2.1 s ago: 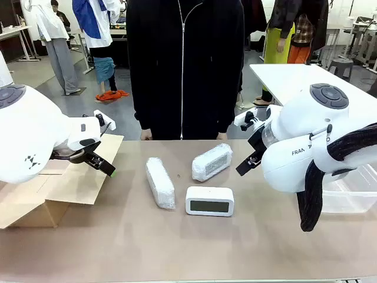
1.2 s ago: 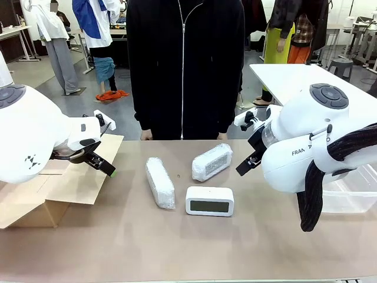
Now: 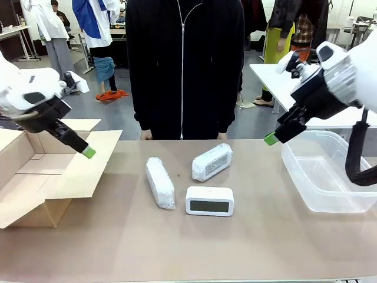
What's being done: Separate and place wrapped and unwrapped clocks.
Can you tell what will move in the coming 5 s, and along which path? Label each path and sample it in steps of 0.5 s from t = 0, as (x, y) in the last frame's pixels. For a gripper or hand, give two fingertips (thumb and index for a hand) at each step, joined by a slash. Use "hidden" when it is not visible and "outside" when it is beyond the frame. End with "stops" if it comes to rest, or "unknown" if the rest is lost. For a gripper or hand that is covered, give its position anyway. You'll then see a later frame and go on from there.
hand on the right: (217, 145)/(221, 150) (217, 145)/(221, 150) (217, 145)/(221, 150) (218, 145)/(222, 150) (221, 140)/(225, 144) (210, 125)/(220, 137) (193, 110)/(210, 133) (195, 111)/(212, 134) (197, 111)/(213, 135) stops
robot's left gripper: (93, 156)/(76, 143) (76, 149)/(65, 133) (80, 139)/(70, 121) (81, 137)/(71, 119) (81, 137)/(71, 119) (81, 137)/(71, 119) (81, 137)/(71, 119) (81, 137)/(71, 119) (81, 137)/(71, 119) (111, 130)/(107, 110) (197, 130)/(189, 116)
robot's right gripper: (280, 124)/(267, 142) (284, 113)/(276, 133) (288, 115)/(283, 137) stops

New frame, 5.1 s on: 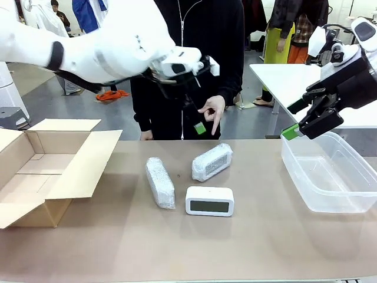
bubble-wrapped clock: (212, 162) (212, 162) (212, 162) (212, 162) (212, 162) (212, 162) (211, 161) (209, 156) (205, 149) (198, 133) (187, 113)
hand on the right: (199, 111)/(213, 134) (200, 110)/(214, 133) (201, 110)/(216, 131) (202, 110)/(216, 132) (202, 110)/(216, 132) (201, 109)/(215, 132) (201, 109)/(215, 132) (207, 112)/(219, 129) (217, 117)/(225, 125) (222, 127)/(227, 131) (220, 143)/(224, 148)
robot's left gripper: (204, 133)/(196, 119) (221, 148)/(211, 131) (223, 148)/(213, 131) (218, 158)/(206, 142) (222, 164)/(211, 149) (220, 165)/(209, 151) (218, 168)/(208, 157) (214, 165)/(211, 161) (214, 163)/(207, 156) (204, 135)/(196, 127) (194, 119)/(186, 111)

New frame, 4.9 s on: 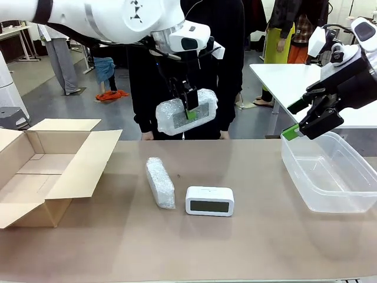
bubble-wrapped clock: (187, 112) (187, 115) (187, 115) (186, 115) (182, 116) (103, 110) (54, 134) (53, 151) (51, 165) (52, 167) (53, 169)
robot's left gripper: (193, 118)/(185, 110) (193, 120)/(185, 112) (193, 120)/(185, 111) (193, 120)/(185, 111) (189, 120)/(180, 112) (109, 112)/(95, 109) (66, 134)/(52, 131) (58, 159)/(45, 156) (62, 164)/(46, 163) (65, 153)/(39, 151) (46, 131)/(15, 129)

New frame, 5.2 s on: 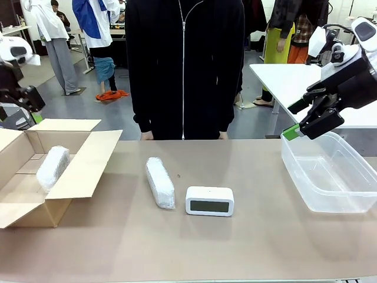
hand on the left: (153, 144)/(148, 150) (152, 144)/(148, 150) (152, 144)/(148, 150) (152, 144)/(148, 150) (152, 144)/(148, 150) (152, 144)/(148, 150) (152, 144)/(148, 150) (156, 138)/(150, 144) (163, 126)/(152, 136) (171, 113)/(153, 133) (170, 110)/(155, 131)
robot's left gripper: (38, 122)/(6, 120) (33, 115)/outside (33, 116)/(0, 114) (33, 116)/(0, 114) (45, 110)/(15, 107) (80, 105)/(71, 96) (79, 140)/(82, 120) (83, 143)/(85, 122) stops

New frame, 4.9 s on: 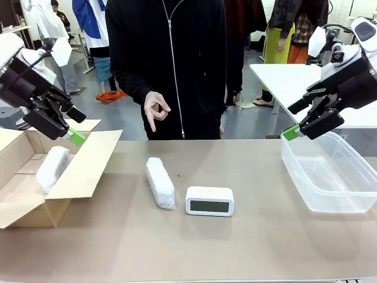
hand on the left: (170, 110)/(154, 131) (173, 108)/(157, 129) (176, 108)/(160, 129) (176, 109)/(161, 129) (176, 109)/(161, 129) stops
hand on the right: (220, 136)/(220, 142) (218, 140)/(221, 145) (220, 144)/(224, 149) stops
robot's left gripper: (82, 142)/(85, 121) (82, 142)/(85, 121) (82, 142)/(85, 121) (118, 145)/(109, 131) (153, 160)/(125, 162) (166, 156)/(137, 165) (166, 163)/(137, 173) (170, 173)/(142, 184) (174, 176)/(147, 186) (175, 176)/(149, 186) (171, 177)/(152, 185)

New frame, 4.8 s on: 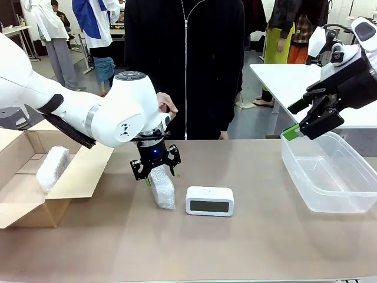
bubble-wrapped clock: (160, 183) (160, 183) (158, 166) (143, 141) (136, 132) (134, 131) (134, 130) (134, 131) (112, 127) (23, 121) (5, 123)
hand on the left: (177, 111)/(163, 131) (176, 112)/(162, 131) (169, 105)/(157, 123) (156, 128)/(149, 137) (152, 140)/(147, 146) stops
robot's left gripper: (175, 175)/(151, 185) (169, 179)/(154, 185) (168, 171)/(154, 177) (152, 135)/(134, 142) (144, 125)/(125, 132) (144, 125)/(124, 132) (144, 125)/(124, 132) (144, 125)/(124, 132) (128, 121)/(109, 129) (29, 115)/(8, 122) (7, 116)/outside

